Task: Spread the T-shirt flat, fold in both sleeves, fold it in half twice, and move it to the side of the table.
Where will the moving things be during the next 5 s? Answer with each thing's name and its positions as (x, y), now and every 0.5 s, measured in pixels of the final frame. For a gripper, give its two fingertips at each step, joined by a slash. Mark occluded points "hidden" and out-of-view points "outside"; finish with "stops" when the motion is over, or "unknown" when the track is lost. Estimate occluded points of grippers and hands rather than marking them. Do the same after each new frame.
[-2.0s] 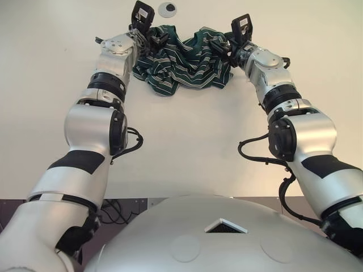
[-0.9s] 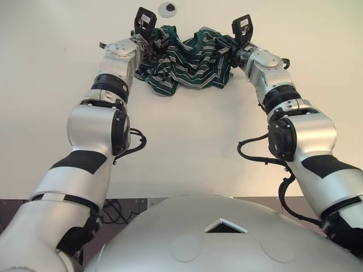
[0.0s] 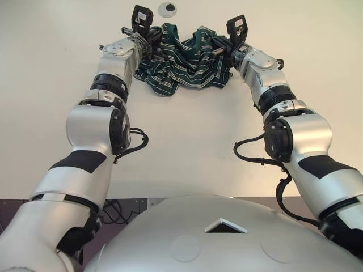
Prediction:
green striped T-shirt: (183, 60) (185, 24) (183, 5) (188, 7) (195, 56) (185, 125) (184, 132) stops
left gripper: (160, 31)/(162, 33) (154, 0)/(157, 0) outside outside outside (144, 107)/(147, 113) (114, 40)/(123, 52) (115, 51)/(123, 63) (116, 66)/(122, 79) (122, 75)/(127, 89) (122, 70)/(128, 88)
right gripper: (216, 36)/(213, 39) (226, 0)/(223, 0) outside outside outside (244, 134)/(241, 139) (279, 83)/(271, 90) (249, 81)/(242, 90) (238, 85)/(232, 94) (233, 87)/(231, 91) (236, 82)/(233, 88)

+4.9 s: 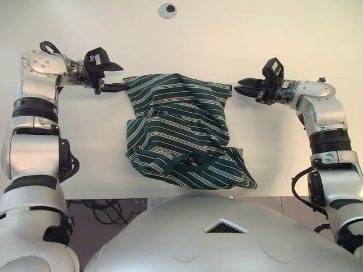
green striped T-shirt: (184, 133) (184, 133) (184, 133) (187, 109) (197, 67) (201, 67) (202, 66) (201, 69) (201, 67) (200, 67) (196, 78)
left gripper: (124, 69)/(129, 87) (117, 72)/(123, 92) (129, 71)/(133, 90) (137, 44)/(139, 51) (138, 7)/(140, 8) (141, 16)/(149, 24) (155, 47)/(158, 57) (180, 86)/(179, 98) (176, 87)/(176, 96) (175, 80)/(175, 85) (166, 104)/(166, 108)
right gripper: (237, 82)/(234, 88) (234, 82)/(230, 91) (228, 84)/(226, 89) (233, 49)/(231, 53) (251, 8)/(248, 9) (258, 20)/(254, 33) (263, 49)/(254, 55) (265, 95)/(261, 104) (261, 94)/(255, 104) (260, 94)/(254, 104) (258, 106)/(253, 117)

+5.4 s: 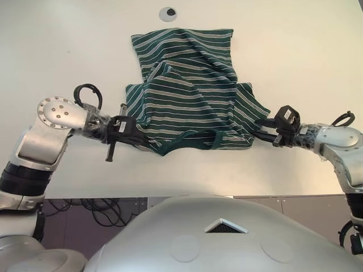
green striped T-shirt: (191, 94) (192, 97) (194, 101) (199, 101) (205, 94) stops
left gripper: (154, 142)/(153, 147) (153, 108)/(156, 115) (153, 73)/(158, 83) (157, 43)/(164, 55) (159, 16)/(172, 21) (167, 51)/(174, 64) (178, 119)/(177, 138) (179, 142)/(178, 161) (174, 144)/(174, 163) (166, 147)/(166, 164) (168, 152)/(167, 168)
right gripper: (254, 122)/(251, 133) (244, 95)/(238, 106) (234, 67)/(224, 79) (230, 43)/(219, 55) (239, 22)/(225, 30) (240, 26)/(224, 35) (237, 45)/(224, 55) (237, 52)/(224, 62) (238, 53)/(224, 64) (240, 50)/(226, 61) (256, 42)/(241, 56)

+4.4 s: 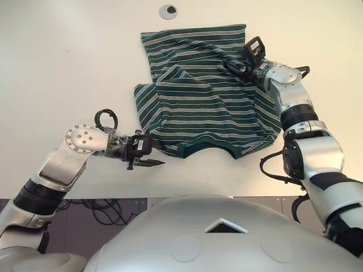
green striped T-shirt: (204, 92) (204, 94) (204, 98) (204, 104) (203, 110) (203, 112) (204, 111) (208, 108) (209, 106) (210, 104) (215, 106)
left gripper: (166, 146)/(166, 163) (168, 151)/(167, 167) (163, 146)/(162, 162) (155, 134)/(154, 150) (146, 122)/(145, 138) (141, 71)/(146, 88) (152, 40)/(161, 54) (164, 41)/(172, 52) (167, 51)/(173, 65) (162, 81)/(162, 100) (162, 132)/(161, 149)
right gripper: (237, 52)/(223, 62) (253, 43)/(238, 57) (258, 64)/(245, 79) (256, 104)/(247, 120) (254, 144)/(249, 161) (268, 106)/(259, 123) (256, 44)/(241, 53) (246, 42)/(231, 51) (247, 41)/(232, 49) (249, 42)/(235, 49) (259, 48)/(245, 54)

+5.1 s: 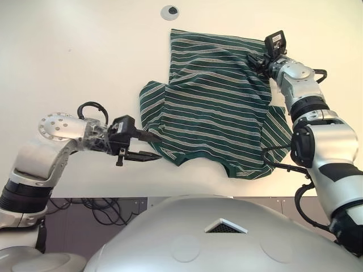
green striped T-shirt: (216, 106) (214, 107) (214, 107) (214, 107) (213, 105) (211, 104) (209, 102) (209, 102) (206, 97) (202, 92) (201, 92)
left gripper: (163, 140)/(162, 157) (159, 146)/(158, 163) (162, 150)/(161, 166) (156, 73)/(164, 91) (148, 21)/(162, 37) (145, 23)/(159, 32) (142, 24)/(155, 27) (165, 33)/(177, 39) (172, 43)/(181, 54) (157, 16)/(171, 21) (129, 39)/(144, 38)
right gripper: (261, 49)/(247, 55) (256, 52)/(242, 58) (271, 57)/(254, 65) (294, 54)/(273, 63) (291, 42)/(270, 49) (275, 29)/(256, 34) (259, 15)/(241, 19) (256, 45)/(243, 50) (250, 48)/(238, 55) (274, 17)/(258, 21) (291, 45)/(277, 44)

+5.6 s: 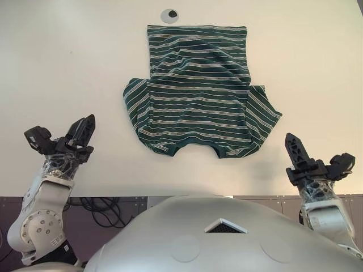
green striped T-shirt: (200, 94) (200, 94) (200, 94) (200, 94) (195, 92) (191, 92) (191, 92) (192, 92) (194, 92) stops
left gripper: (84, 118)/(93, 114) (92, 113)/(102, 110) (101, 108)/(111, 105) (109, 103)/(120, 101) (112, 103)/(122, 101) (113, 104)/(124, 102) (120, 101)/(130, 101) (138, 92)/(142, 95) (147, 91)/(153, 96) (157, 90)/(165, 97) (164, 89)/(174, 97)
right gripper: (293, 135)/(288, 133) (287, 127)/(282, 127) (282, 120)/(277, 120) (276, 113)/(272, 113) (249, 110)/(244, 112) (231, 109)/(225, 113) (239, 102)/(227, 107) (264, 84)/(247, 87) (258, 91)/(242, 95) (252, 98)/(237, 102) (247, 104)/(233, 108)

